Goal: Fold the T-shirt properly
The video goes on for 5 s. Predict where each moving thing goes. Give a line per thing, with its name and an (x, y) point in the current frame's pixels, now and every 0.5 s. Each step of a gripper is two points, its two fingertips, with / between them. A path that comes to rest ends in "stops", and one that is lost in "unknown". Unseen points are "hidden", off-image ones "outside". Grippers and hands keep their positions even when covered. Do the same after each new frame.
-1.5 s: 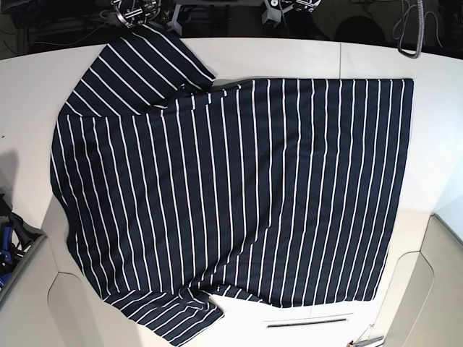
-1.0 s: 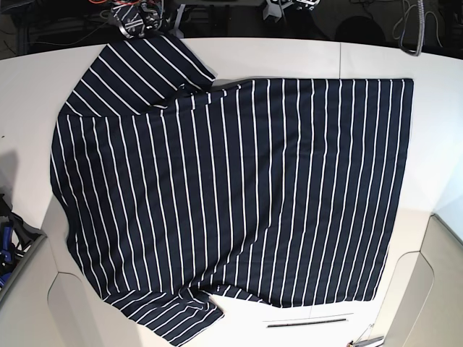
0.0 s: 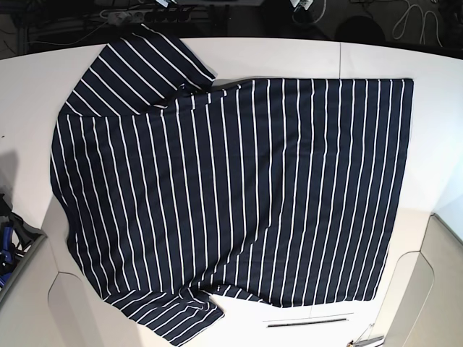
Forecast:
navy striped T-shirt: (223, 187) (223, 187) (223, 187) (223, 187) (223, 187) (223, 187) (223, 187) (223, 191) (224, 205) (225, 226) (226, 232)
robot's left gripper: outside outside (378, 29)/(363, 26) (405, 58)/(382, 51) (430, 96)/(409, 92) (399, 92)/(381, 90) (392, 95)/(388, 95) (411, 115)/(410, 115) (417, 144)/(415, 144) (400, 190)/(398, 190) (403, 199)/(401, 199)
robot's right gripper: outside (179, 0)/(175, 2) (95, 64)/(73, 68) (68, 84)/(50, 81) (84, 80)/(68, 76) (96, 78)/(81, 74) (96, 73)/(96, 73) (91, 83)/(91, 83) (77, 142)/(76, 142) (68, 199)/(68, 199) (72, 225)/(72, 225)

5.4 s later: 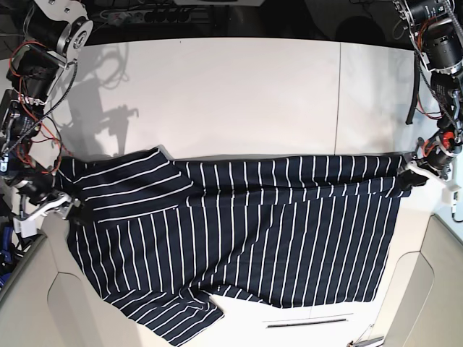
navy striped T-shirt: (226, 232) (226, 232) (226, 232) (226, 231) (223, 214) (220, 192) (217, 169) (216, 151) stops
robot's left gripper: (412, 189)/(399, 192) (430, 179)/(415, 187) (412, 172)/(396, 182) (382, 175)/(381, 176) (397, 180)/(395, 180) (407, 135)/(405, 135) (395, 105)/(393, 105) (425, 110)/(412, 110) (432, 157)/(415, 155) (414, 206)/(397, 207) (401, 211)/(380, 216)
robot's right gripper: (88, 222)/(70, 213) (49, 189)/(34, 177) (65, 183)/(51, 170) (80, 178)/(76, 174) (67, 169)/(66, 169) (61, 117)/(60, 116) (50, 82)/(50, 81) (24, 114)/(13, 105) (17, 200)/(3, 191) (53, 226)/(39, 216) (57, 207)/(43, 197)

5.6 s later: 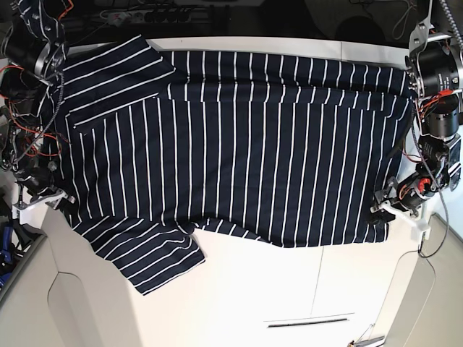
navy striped T-shirt: (216, 151) (216, 150) (214, 141) (213, 132) (212, 123) (212, 121) (212, 121) (211, 121) (214, 107) (212, 101) (213, 100)
robot's left gripper: (377, 212)/(362, 215) (372, 213)/(371, 213) (388, 209)/(387, 210) (386, 163)/(385, 163) (373, 158)/(372, 157) (373, 159)/(372, 159) (367, 160)/(366, 160) (372, 171)/(371, 171) (396, 139)/(395, 139) (393, 118)/(391, 117) (409, 125)/(395, 119)
robot's right gripper: (74, 210)/(65, 204) (61, 208)/(60, 208) (52, 199)/(52, 199) (47, 158)/(46, 158) (30, 199)/(16, 190) (78, 212)/(62, 205) (105, 203)/(98, 201) (88, 204)/(88, 204) (73, 158)/(73, 158) (77, 120)/(77, 120) (80, 112)/(65, 110)

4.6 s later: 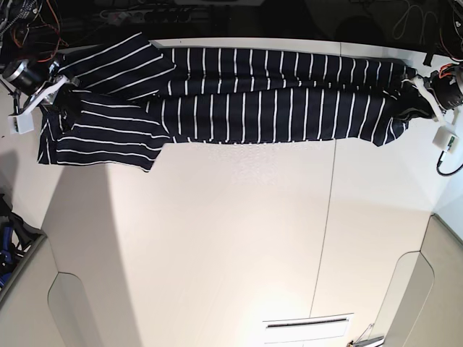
navy striped T-shirt: (212, 100) (213, 100) (213, 100) (212, 101) (211, 102) (211, 108) (207, 117) (178, 112) (175, 109) stops
robot's left gripper: (393, 116)/(391, 115) (422, 127)/(404, 120) (416, 111)/(395, 106) (411, 101)/(391, 99) (387, 105)/(367, 103) (387, 130)/(385, 130) (363, 155)/(360, 153) (247, 120)/(242, 114) (206, 111)/(188, 95) (196, 110)/(178, 94) (214, 124)/(196, 109)
robot's right gripper: (76, 114)/(76, 114) (68, 117)/(54, 114) (62, 122)/(62, 122) (70, 117)/(70, 117) (71, 116)/(71, 116) (77, 118)/(77, 118) (76, 118)/(76, 118) (56, 121)/(49, 116) (44, 115)/(28, 107) (84, 113)/(68, 107) (70, 107)/(69, 106)

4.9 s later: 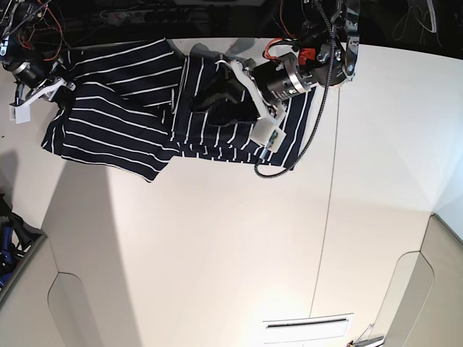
navy striped T-shirt: (174, 109) (155, 117) (173, 120) (207, 120) (207, 117) (209, 118) (210, 117) (209, 109) (208, 110) (207, 110) (216, 125)
robot's left gripper: (208, 121)/(190, 106) (269, 134)/(250, 124) (279, 110)/(261, 103) (278, 109)/(261, 102) (316, 115)/(302, 113) (332, 116)/(324, 114) (332, 116)/(324, 114) (328, 121)/(323, 119) (255, 80)/(252, 77) (227, 58)/(224, 55) (247, 132)/(244, 129)
robot's right gripper: (75, 106)/(73, 105) (41, 138)/(39, 138) (144, 147)/(142, 148) (252, 101)/(234, 116) (313, 74)/(290, 103) (199, 155)/(199, 155) (213, 112)/(213, 112) (253, 110)/(253, 111) (173, 207)/(173, 208) (189, 174)/(189, 174) (180, 156)/(179, 156)

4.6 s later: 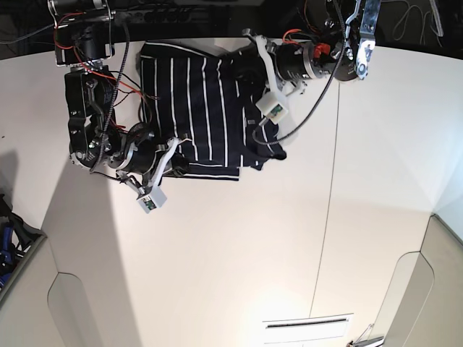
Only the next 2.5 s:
navy striped T-shirt: (206, 111) (220, 130) (226, 139) stops
robot's left gripper: (231, 74)/(228, 71) (253, 150)/(249, 148) (269, 167)/(266, 165) (312, 93)/(308, 91) outside outside
robot's right gripper: (185, 172)/(185, 172) (183, 144)/(183, 144) (176, 132)/(176, 132) (148, 87)/(148, 88) outside outside

